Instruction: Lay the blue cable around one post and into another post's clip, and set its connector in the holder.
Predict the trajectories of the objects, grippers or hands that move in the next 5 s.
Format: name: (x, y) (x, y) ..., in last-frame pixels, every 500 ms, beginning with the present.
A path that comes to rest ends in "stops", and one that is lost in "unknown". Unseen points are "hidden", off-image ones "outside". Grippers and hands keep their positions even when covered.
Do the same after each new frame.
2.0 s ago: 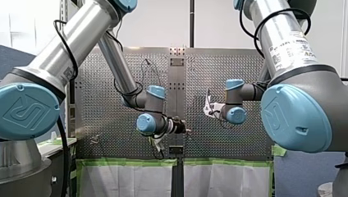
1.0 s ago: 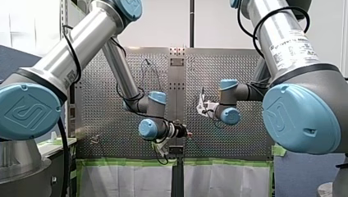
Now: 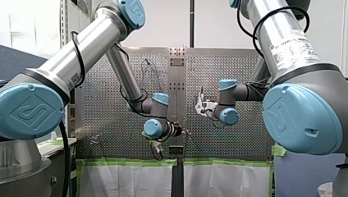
robot's left gripper: (180, 130) (179, 130) (176, 131) (173, 138) (176, 139) (178, 139) (181, 140) (181, 139) (177, 137) (173, 136) (172, 137)
robot's right gripper: (209, 105) (209, 106) (213, 119) (218, 126) (223, 126) (230, 126) (230, 130) stops

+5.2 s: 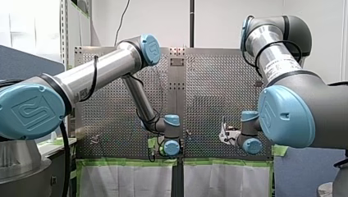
blue cable with connector: (172, 133) (172, 133) (172, 133) (173, 133) (174, 133) (177, 133) (179, 133) (180, 132) stops
robot's left gripper: (171, 136) (171, 134) (171, 132) (171, 131) (171, 130) (175, 135) (179, 138) (178, 137) (185, 130) (187, 129) (188, 129)
robot's right gripper: (231, 132) (234, 131) (237, 130) (238, 132) (241, 131) (241, 132) (241, 133) stops

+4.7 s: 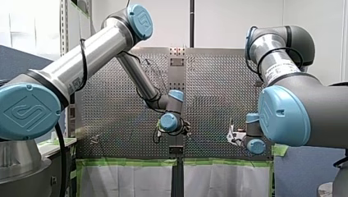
robot's left gripper: (187, 129) (188, 129) (187, 129) (187, 129) (187, 129) (181, 122) (170, 117) (163, 102) (154, 93) (154, 86) (149, 81)

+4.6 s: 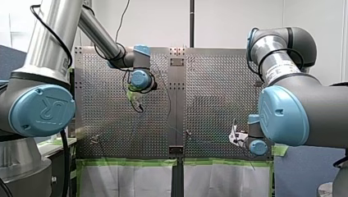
robot's left gripper: (154, 85) (147, 80) (152, 84) (146, 78) (142, 79) (141, 80) (141, 82) stops
robot's right gripper: (243, 136) (244, 136) (244, 136) (244, 137) (244, 137) (244, 137) (244, 137) (246, 131) (242, 120) (238, 101) (239, 80)

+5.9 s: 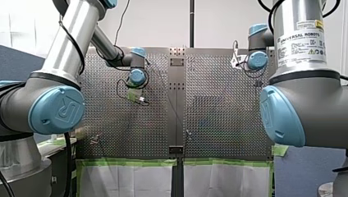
robot's right gripper: (250, 65) (258, 76) (263, 79) (260, 82) (259, 79) (258, 86) (262, 84) (262, 82) (261, 84) stops

